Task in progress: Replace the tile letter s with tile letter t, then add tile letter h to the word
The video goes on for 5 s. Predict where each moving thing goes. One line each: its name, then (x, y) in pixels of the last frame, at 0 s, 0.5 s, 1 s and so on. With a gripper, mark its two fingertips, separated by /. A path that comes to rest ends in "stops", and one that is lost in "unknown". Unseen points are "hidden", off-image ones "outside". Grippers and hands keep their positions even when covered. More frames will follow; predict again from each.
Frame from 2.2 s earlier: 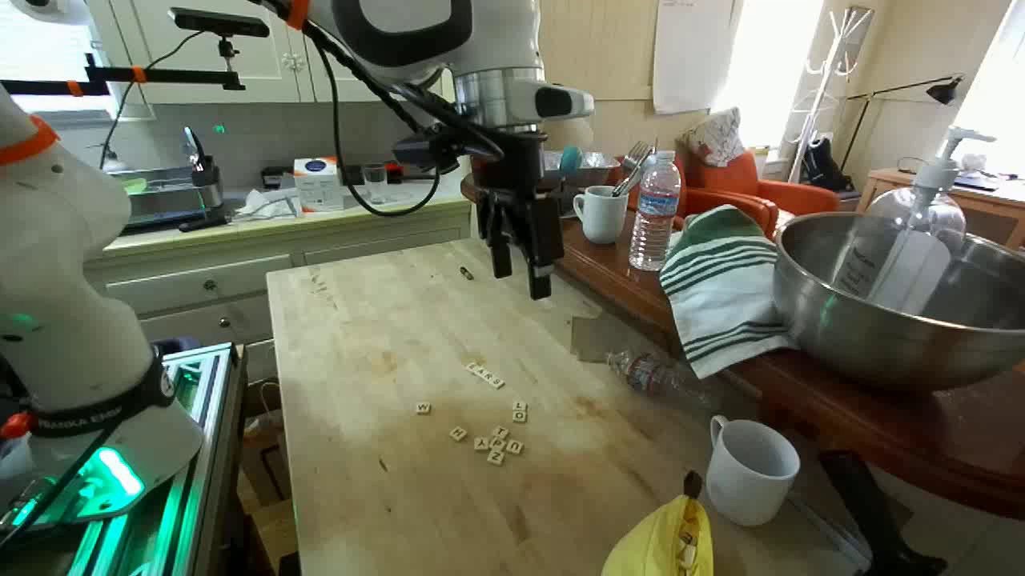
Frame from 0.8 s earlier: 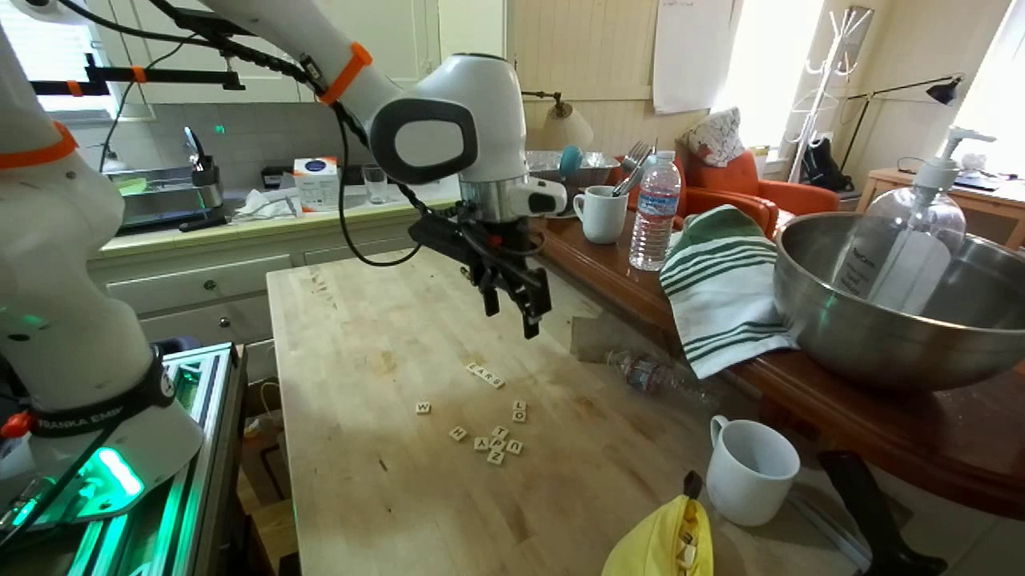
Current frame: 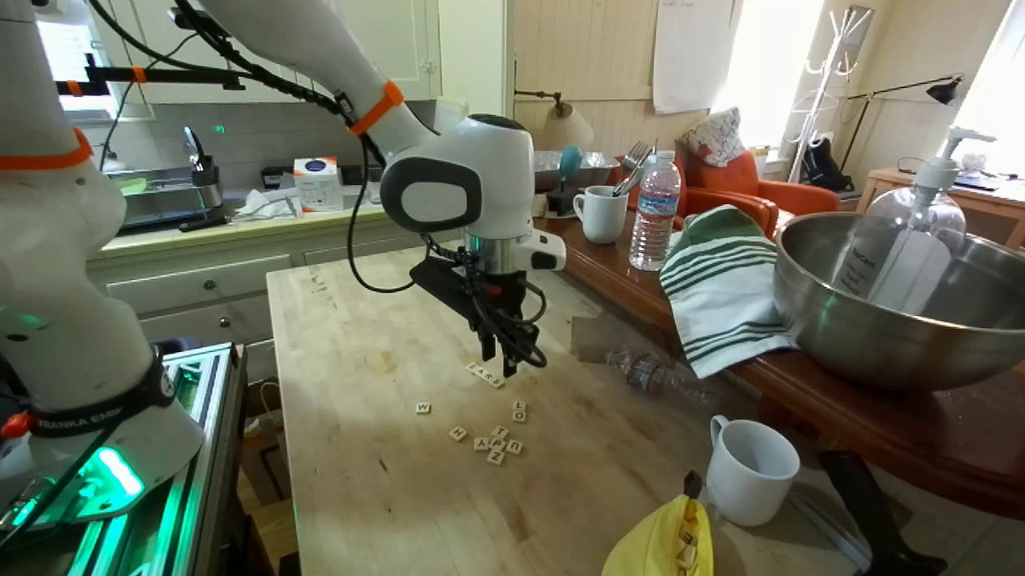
letter tile S: (497, 382) (497, 382) (497, 382) (497, 382) (497, 382) (497, 382) (497, 382) (497, 382) (497, 383) (497, 385) (501, 405)
gripper: (510, 375)/(489, 359) (502, 378)/(501, 377) (499, 381)/(499, 381) (503, 381)/(503, 380) (502, 379)/(501, 379) (508, 384)/(508, 384) (511, 387)/(511, 387) (504, 381)/(504, 381) (501, 382)/(501, 382) (502, 385)/(501, 385) (506, 404)/(506, 404)

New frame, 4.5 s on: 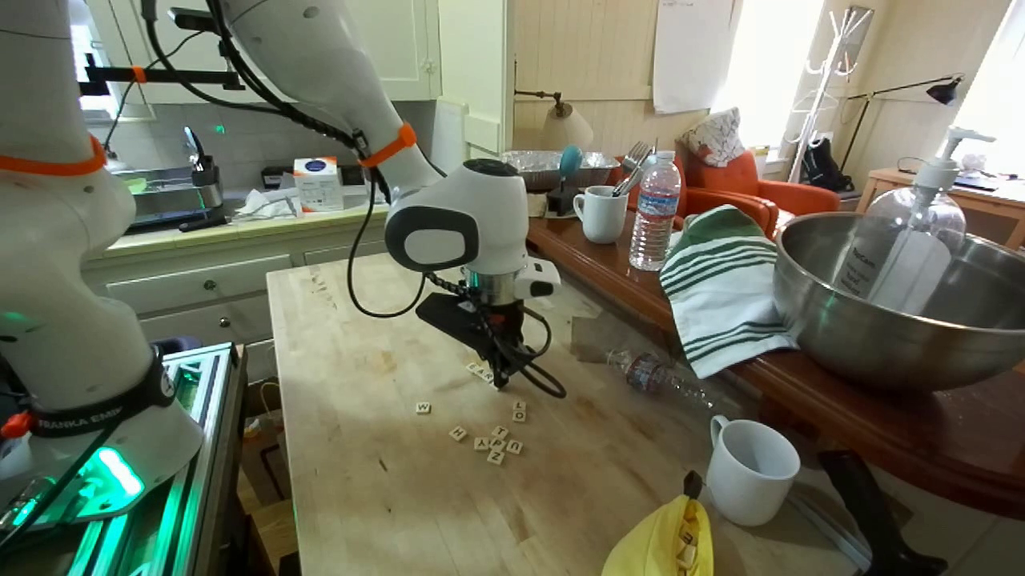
letter tile S: (497, 384) (501, 403) (505, 423) stops
letter tile T: (500, 434) (500, 437) (500, 440) (500, 442) (500, 442) (500, 442) (500, 442) (507, 441) (515, 440) (525, 437) (539, 430)
gripper: (502, 385)/(501, 384) (506, 403)/(505, 403) (510, 428)/(509, 428) (512, 429)/(512, 429) (517, 413)/(516, 413) (499, 421)/(499, 421) (507, 428)/(507, 428) (506, 435)/(505, 435) (513, 438)/(513, 438) (531, 438)/(531, 437) (549, 428)/(548, 428)

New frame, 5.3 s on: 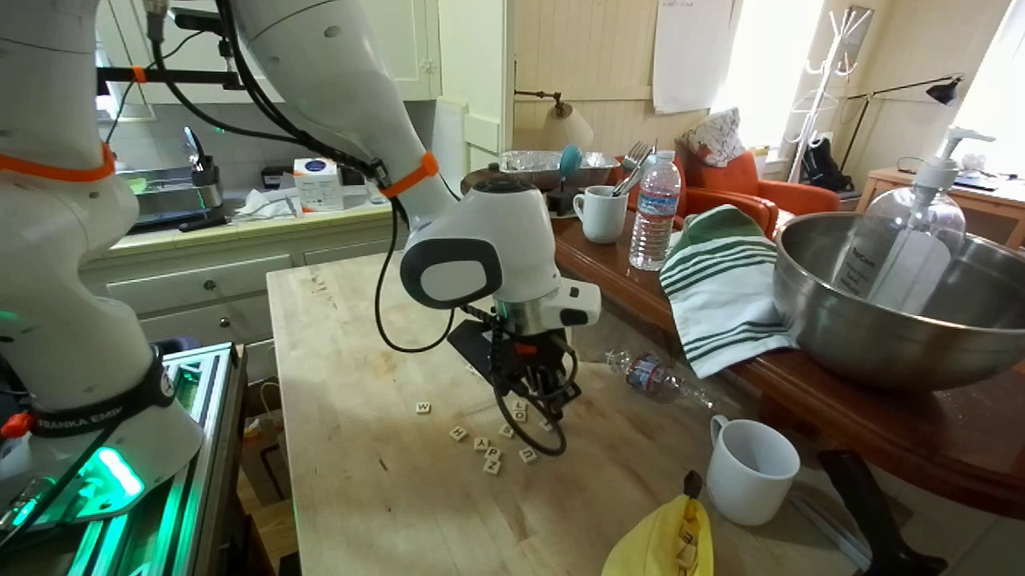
letter tile T: (546, 426) (546, 406) (533, 397) (515, 390) (509, 387) (504, 385) (500, 383) (497, 382) stops
gripper: (555, 420)/(555, 420) (551, 402)/(551, 402) (542, 391)/(542, 391) (523, 385)/(522, 385) (516, 382)/(516, 382) (512, 380)/(512, 380) (509, 379)/(508, 378) (505, 378)/(505, 378) stops

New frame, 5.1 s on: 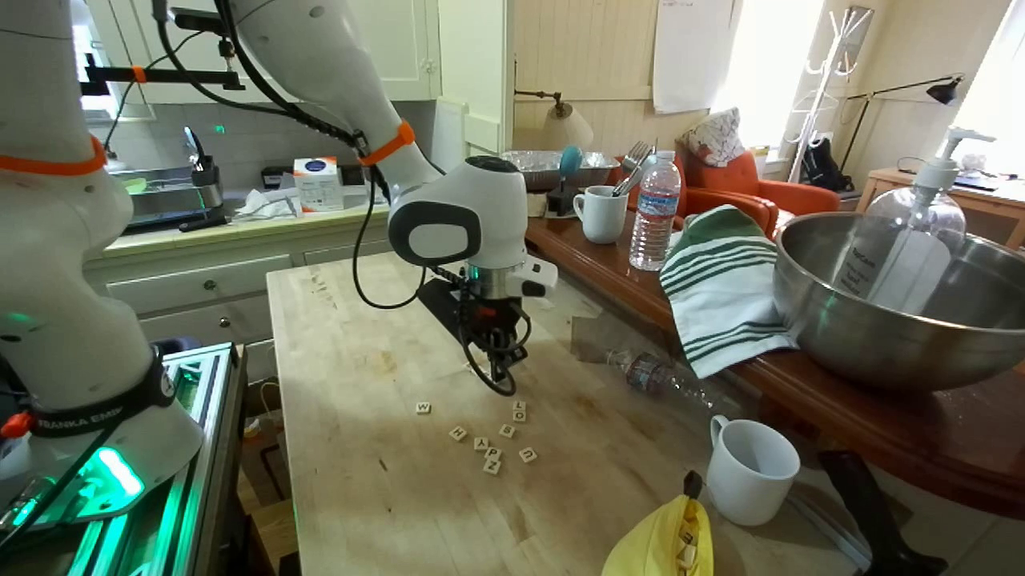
letter tile H: (458, 434) (458, 434) (458, 434) (458, 434) (458, 434) (458, 434) (458, 434) (458, 434) (459, 434) (468, 431) (478, 425)
gripper: (499, 379)/(499, 378) (503, 373)/(503, 373) (502, 374)/(501, 374) (477, 391)/(477, 391) (471, 407)/(470, 407) (460, 419)/(460, 419) (466, 426)/(465, 426) (464, 436)/(464, 436) (465, 437)/(464, 436) (472, 433)/(471, 433) (486, 426)/(485, 425)

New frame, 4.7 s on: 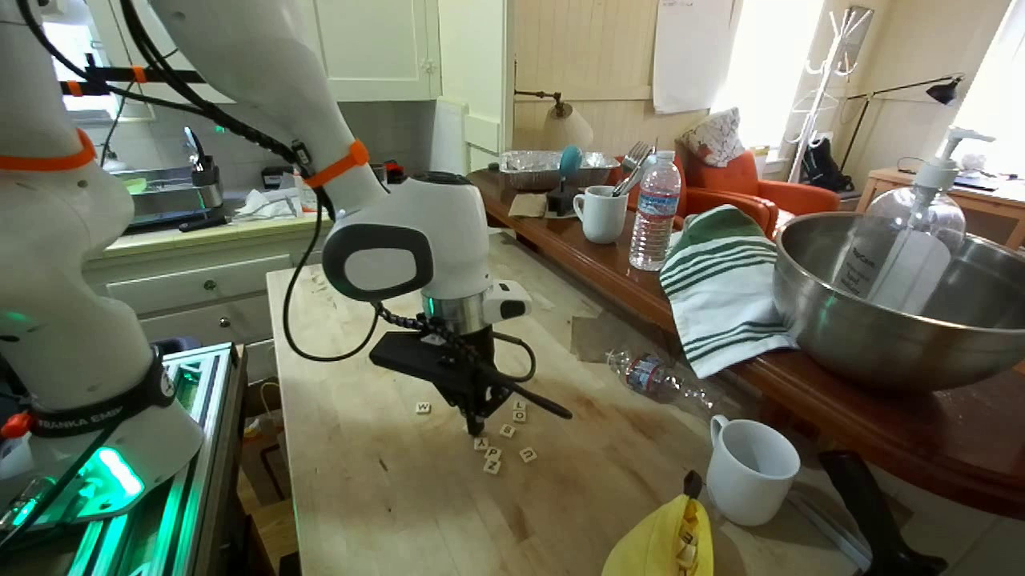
letter tile H: (472, 430) (480, 422) (488, 414) (495, 406) (497, 399) (500, 395) stops
gripper: (476, 431)/(476, 431) (489, 422)/(489, 422) (496, 414)/(496, 414) (500, 407)/(500, 407) (502, 401)/(501, 401) (505, 395)/(504, 395) stops

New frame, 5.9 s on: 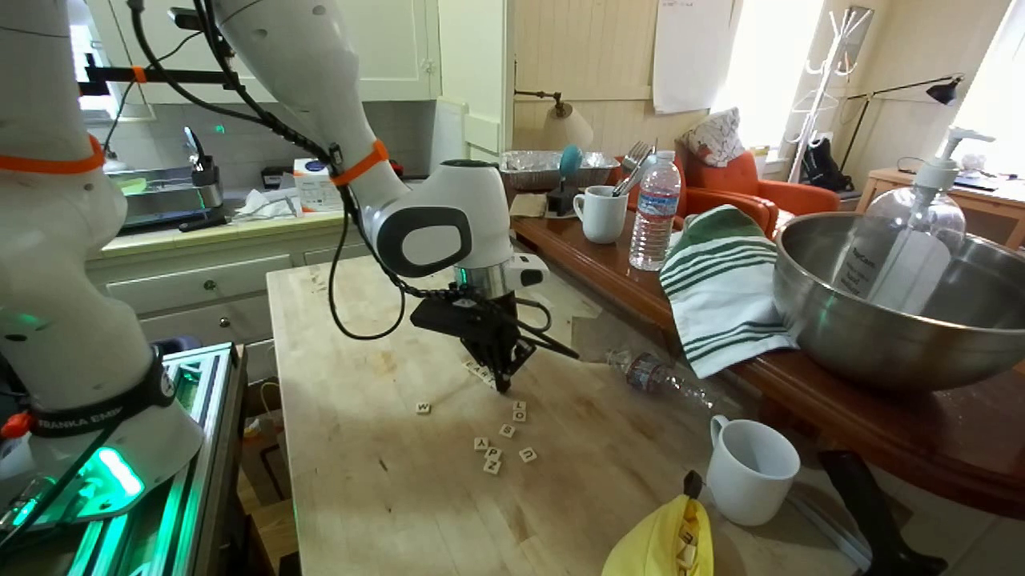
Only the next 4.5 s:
gripper: (505, 389)/(504, 388) (504, 389)/(504, 388) (504, 387)/(504, 387) (502, 380)/(501, 380) (490, 368)/(489, 368) (496, 368)/(473, 358) (499, 365)/(460, 346) stops

